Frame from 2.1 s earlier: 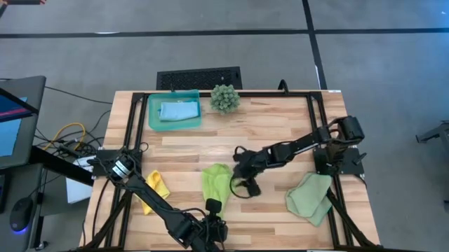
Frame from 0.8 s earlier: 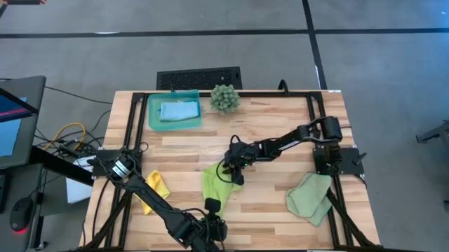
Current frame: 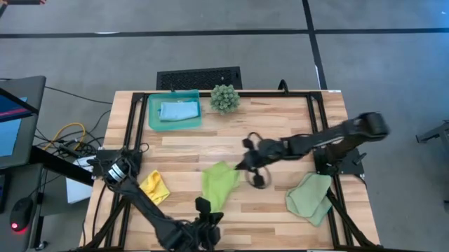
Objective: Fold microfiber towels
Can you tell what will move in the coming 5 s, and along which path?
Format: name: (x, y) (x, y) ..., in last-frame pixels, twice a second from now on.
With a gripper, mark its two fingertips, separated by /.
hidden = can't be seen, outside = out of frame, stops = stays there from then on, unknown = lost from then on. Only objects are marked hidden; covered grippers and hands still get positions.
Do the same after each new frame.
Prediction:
lime green microfiber towel: (219, 185) (246, 211) (249, 174) (243, 175) (237, 177) (234, 176) stops
robot's left gripper: (223, 214)/(223, 214) (213, 208)/(213, 208) (223, 157)/(223, 157) (206, 127)/(206, 127) (211, 172)/(211, 172) (220, 164)/(220, 164) (209, 130)/(209, 130) (221, 188)/(221, 188) (214, 201)/(214, 201) (211, 204)/(211, 204) (208, 186)/(208, 186)
robot's right gripper: (237, 169)/(237, 169) (290, 185)/(290, 185) (276, 143)/(276, 143) (269, 124)/(269, 124) (266, 158)/(266, 157) (272, 140)/(272, 140) (268, 124)/(268, 123) (267, 178)/(267, 178) (269, 191)/(268, 190) (273, 199)/(273, 199) (268, 187)/(268, 186)

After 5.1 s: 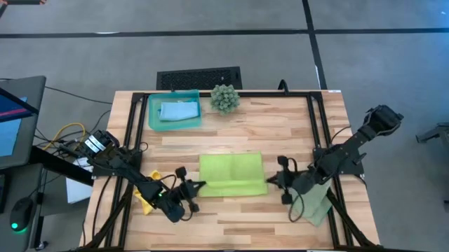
robot's left gripper: (205, 182)/(205, 182) (204, 172)/(204, 172) (206, 168)/(207, 169) (203, 165)/(208, 170) (203, 161)/(208, 166) (206, 159)/(211, 163) (213, 161)/(217, 166) (232, 166)/(233, 174) (234, 160)/(235, 168) (226, 157)/(227, 164) (226, 155)/(227, 162)
robot's right gripper: (265, 181)/(265, 180) (260, 162)/(261, 161) (262, 161)/(263, 161) (264, 161)/(264, 161) (264, 161)/(264, 161) (264, 164)/(264, 164) (264, 167)/(264, 166) (270, 188)/(270, 188) (270, 184)/(270, 183) stops

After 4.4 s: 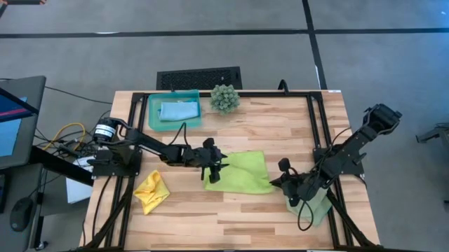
robot's left gripper: (227, 158)/(229, 164) (226, 155)/(227, 162) (227, 165)/(227, 172) (232, 168)/(232, 175) (231, 168)/(231, 175) (253, 173)/(252, 181) (245, 176)/(244, 180) (240, 172)/(240, 173) (238, 178)/(238, 179) (242, 176)/(241, 185) (265, 180)/(263, 188)
robot's right gripper: (270, 184)/(270, 183) (271, 184)/(270, 183) (271, 185)/(271, 185) (271, 188)/(271, 187) (271, 189)/(271, 189) (272, 193)/(272, 192) (272, 191)/(272, 191) (275, 195)/(275, 195) (277, 197)/(277, 196) (277, 197)/(277, 196) (274, 191)/(274, 191)

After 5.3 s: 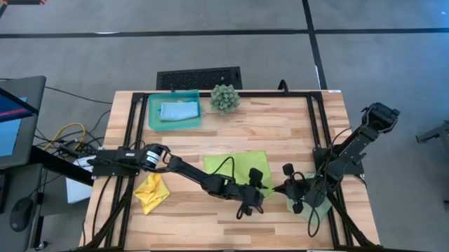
robot's left gripper: (268, 187)/(266, 195) (253, 176)/(253, 177) (226, 177)/(226, 177) (236, 175)/(236, 175) (245, 163)/(245, 170) (231, 166)/(230, 174) (222, 162)/(223, 167) (227, 167)/(228, 172) (232, 162)/(236, 170) (230, 161)/(232, 166) (234, 167)/(234, 167)
robot's right gripper: (273, 190)/(273, 190) (274, 190)/(274, 189) (274, 190)/(274, 189) (279, 205)/(278, 205) (282, 199)/(282, 198) (283, 195)/(282, 195) (282, 194)/(282, 194) stops

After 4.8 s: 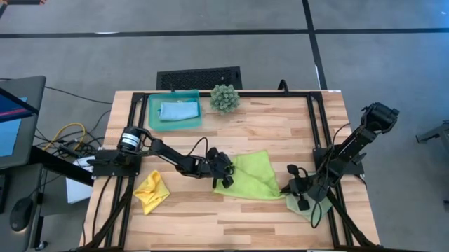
lime green microfiber towel: (246, 177) (246, 178) (246, 177) (241, 174) (241, 174) (240, 177) (240, 180) (239, 181) (241, 175) (244, 168) (246, 171)
robot's left gripper: (232, 164)/(234, 167) (232, 167)/(233, 167) (231, 170)/(231, 170) (225, 161)/(227, 165) (225, 161)/(227, 166) (225, 163)/(227, 167) (225, 172)/(226, 175) (223, 161)/(224, 165) (218, 173)/(220, 176) (224, 151)/(224, 151) (223, 148)/(226, 154)

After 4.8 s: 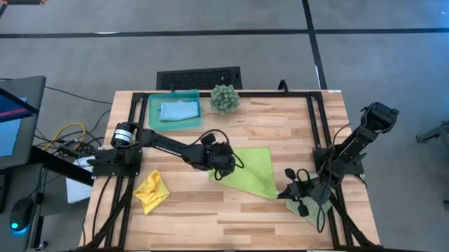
robot's left gripper: (223, 148)/(226, 153) (233, 155)/(234, 159) (237, 161)/(237, 161) (241, 166)/(241, 166) (235, 168)/(235, 168) (235, 164)/(235, 164) (228, 154)/(230, 159) (230, 157)/(232, 163) (232, 155)/(233, 157) (232, 159)/(232, 159) (231, 161)/(231, 161)
robot's right gripper: (277, 198)/(277, 198) (277, 198)/(277, 198) (276, 197)/(276, 197) (270, 186)/(270, 186) (266, 176)/(266, 175) stops

